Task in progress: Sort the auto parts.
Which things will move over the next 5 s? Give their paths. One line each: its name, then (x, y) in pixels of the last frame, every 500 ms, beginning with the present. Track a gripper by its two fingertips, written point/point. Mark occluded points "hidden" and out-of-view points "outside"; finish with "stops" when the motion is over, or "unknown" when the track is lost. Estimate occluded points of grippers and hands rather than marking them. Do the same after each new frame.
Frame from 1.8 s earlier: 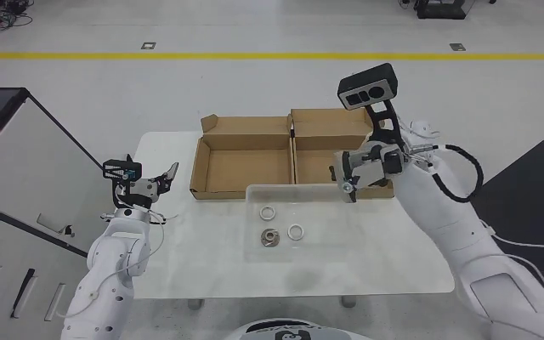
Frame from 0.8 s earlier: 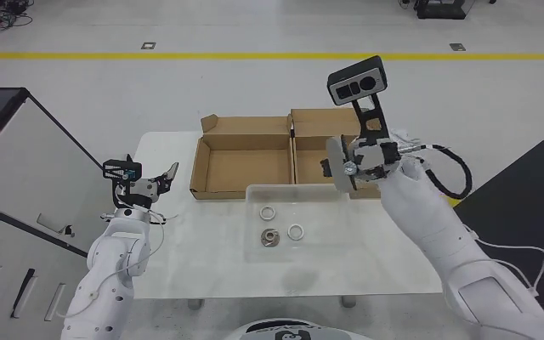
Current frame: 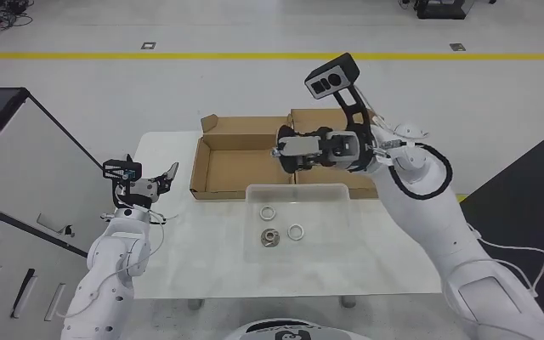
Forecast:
small silver bolt: (275, 152) (331, 130) (289, 143) (311, 140) (333, 138) (347, 136) (348, 125) (357, 104) (363, 98) (351, 101) (344, 112)
robot's right gripper: (270, 152)/(269, 152) (338, 125)/(337, 126) (282, 144)/(281, 144) (305, 146)/(304, 147) (335, 138)/(334, 138) (335, 138)/(334, 138) (335, 138)/(334, 138) (355, 106)/(354, 107) (358, 93)/(358, 93) (347, 103)/(347, 103) (343, 110)/(343, 110)

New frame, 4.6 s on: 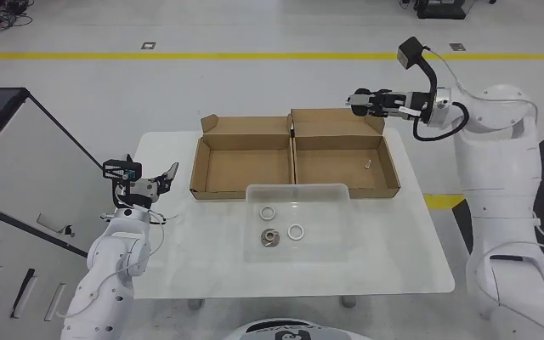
small silver bolt: (348, 102) (343, 114) hidden hidden hidden hidden hidden hidden hidden (349, 167) (349, 167)
robot's right gripper: (347, 103)/(347, 103) (344, 116)/(344, 116) (360, 121)/(360, 121) (365, 124)/(366, 124) (358, 142)/(358, 142) (352, 151)/(352, 151) (351, 161)/(351, 161) (352, 164)/(352, 164) (348, 166)/(356, 165) (341, 158)/(360, 155) (332, 137)/(365, 132)

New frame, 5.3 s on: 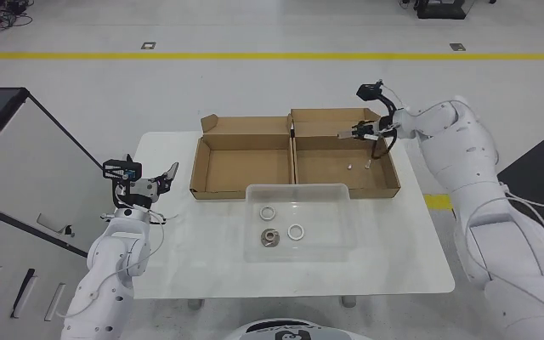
robot's left gripper: (125, 158)/(180, 166) (125, 158)/(180, 166) (125, 158)/(180, 166) (125, 158)/(180, 166) (139, 146)/(193, 165) (193, 123)/(233, 167) (232, 120)/(260, 171) (260, 143)/(277, 195) (272, 164)/(280, 216) (282, 179)/(287, 231) (282, 179)/(287, 231)
robot's right gripper: (336, 137)/(362, 131) (351, 138)/(364, 133) (391, 133)/(387, 138) (396, 134)/(390, 140) stops

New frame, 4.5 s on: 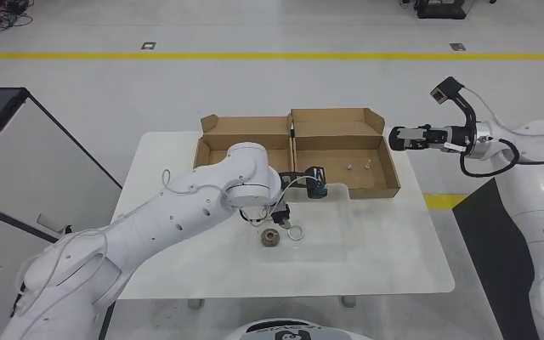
silver metal ring: (296, 232) (296, 232) (296, 232) (296, 232) (296, 232) (296, 232) (296, 232) (296, 232) (296, 232) (297, 228) (299, 216)
robot's left gripper: (282, 179)/(287, 231) (282, 179)/(287, 231) (302, 185)/(302, 236) (303, 196)/(303, 236) (301, 210)/(301, 231) (298, 216)/(298, 232) (295, 217)/(295, 232) (294, 218)/(294, 233) (293, 218)/(294, 232) (293, 226)/(293, 226) (299, 210)/(299, 211)

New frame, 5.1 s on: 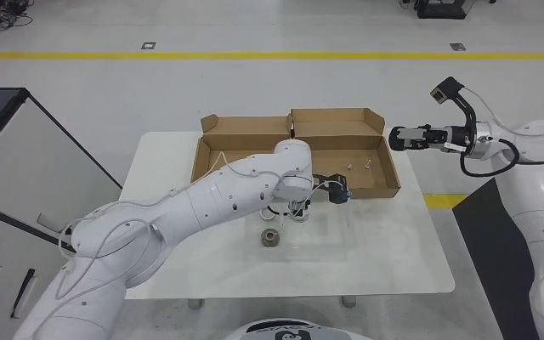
silver metal ring: (299, 214) (294, 203) (287, 203) (279, 202) (273, 202) (273, 202) (270, 201) (238, 188) (217, 180) (200, 173) (170, 168)
robot's left gripper: (299, 207)/(299, 207) (295, 195)/(295, 196) (291, 195)/(291, 195) (288, 189)/(288, 190) (280, 192)/(279, 193) (280, 192)/(279, 193) (279, 187)/(279, 188) (248, 175)/(248, 176) (201, 148)/(200, 150) (222, 159)/(221, 160) (168, 143)/(167, 144)

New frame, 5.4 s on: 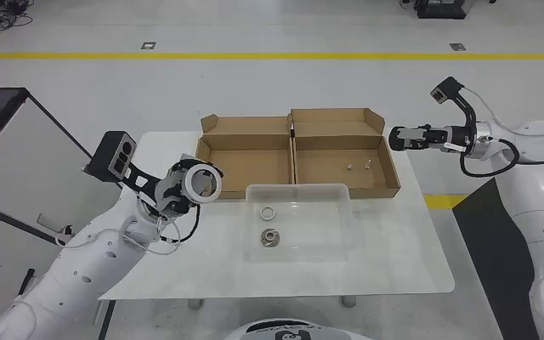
silver metal ring: (202, 184) (162, 167) (207, 167) (252, 167) (296, 161) (312, 143) (295, 144) (280, 149) (270, 148) (267, 158) (268, 167)
robot's left gripper: (209, 166)/(209, 167) (173, 149)/(172, 150) (174, 151)/(174, 153) (232, 162)/(231, 163) (304, 149)/(305, 150) (313, 136)/(314, 137) (287, 136)/(288, 136) (276, 146)/(277, 146) (267, 144)/(267, 144) (261, 154)/(261, 154) (265, 163)/(265, 164)

